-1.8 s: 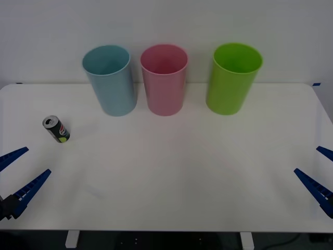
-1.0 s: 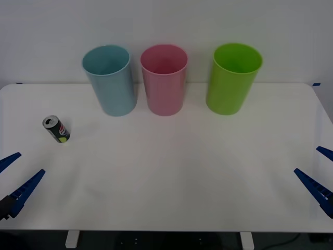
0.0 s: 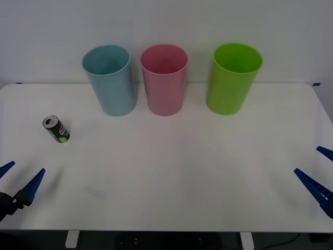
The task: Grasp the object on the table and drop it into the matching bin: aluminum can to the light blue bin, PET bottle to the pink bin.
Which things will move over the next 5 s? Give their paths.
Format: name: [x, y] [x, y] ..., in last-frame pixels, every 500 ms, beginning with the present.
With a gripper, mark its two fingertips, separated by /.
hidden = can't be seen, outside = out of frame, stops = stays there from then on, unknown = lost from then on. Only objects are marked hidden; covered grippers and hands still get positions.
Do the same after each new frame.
black Pepsi can: [56, 129] [56, 129] [56, 129] [56, 129] [56, 129] [56, 129] [56, 129] [58, 129] [59, 127] [58, 124] [57, 121]
robot's left gripper: [41, 170]/[13, 163] [40, 165]/[12, 163] [46, 155]/[17, 156] [54, 148]/[26, 149] [62, 138]/[36, 139] [69, 132]/[43, 133] [74, 126]/[47, 128] [73, 125]/[51, 127] [64, 126]/[61, 126] [66, 125]/[64, 125] [64, 118]/[62, 118]

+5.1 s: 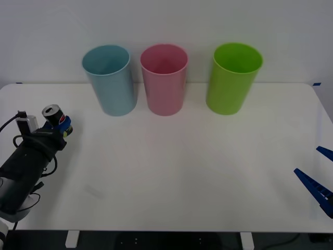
black Pepsi can: [57, 120] [55, 108] [53, 88] [51, 64] [64, 43] [83, 32] [95, 29] [97, 29] hidden hidden hidden
robot's left gripper: [63, 116]/[61, 116] [61, 103]/[59, 103] [60, 82]/[58, 83] [57, 57]/[56, 57] [70, 36]/[69, 36] [89, 28]/[87, 28] [100, 25]/[98, 25] [106, 26]/[95, 25] [114, 26]/[86, 26] [105, 30]/[78, 32] [85, 44]/[58, 45]

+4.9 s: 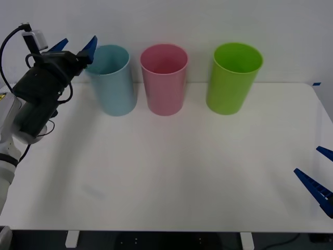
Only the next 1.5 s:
robot's left gripper: [91, 39]/[65, 41] [68, 59]/[42, 58] [51, 86]/[25, 78] [29, 115]/[1, 99]

